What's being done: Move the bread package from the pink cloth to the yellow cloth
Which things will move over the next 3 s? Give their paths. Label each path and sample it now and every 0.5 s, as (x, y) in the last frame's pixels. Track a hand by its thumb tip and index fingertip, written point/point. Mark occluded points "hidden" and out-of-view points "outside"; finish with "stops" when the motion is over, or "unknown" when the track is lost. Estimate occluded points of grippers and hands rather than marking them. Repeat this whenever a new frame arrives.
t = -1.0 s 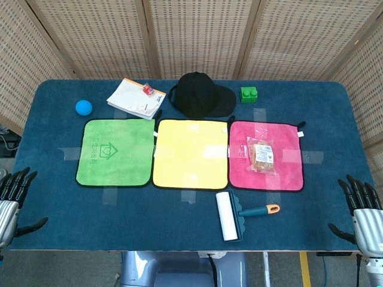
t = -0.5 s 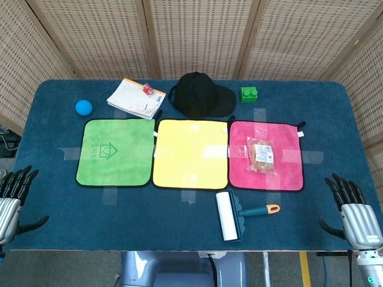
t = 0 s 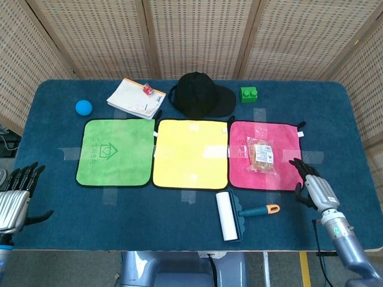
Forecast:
packaged bread: (261, 155) (261, 155) (259, 155) (250, 155) (230, 155) (205, 159) (191, 160)
right robot hand: (299, 183)/(290, 161) (279, 171)/(272, 153) (275, 164)/(268, 148) (258, 161)/(250, 148) (236, 160)/(227, 148) (210, 164)/(201, 153) (196, 161)/(186, 150)

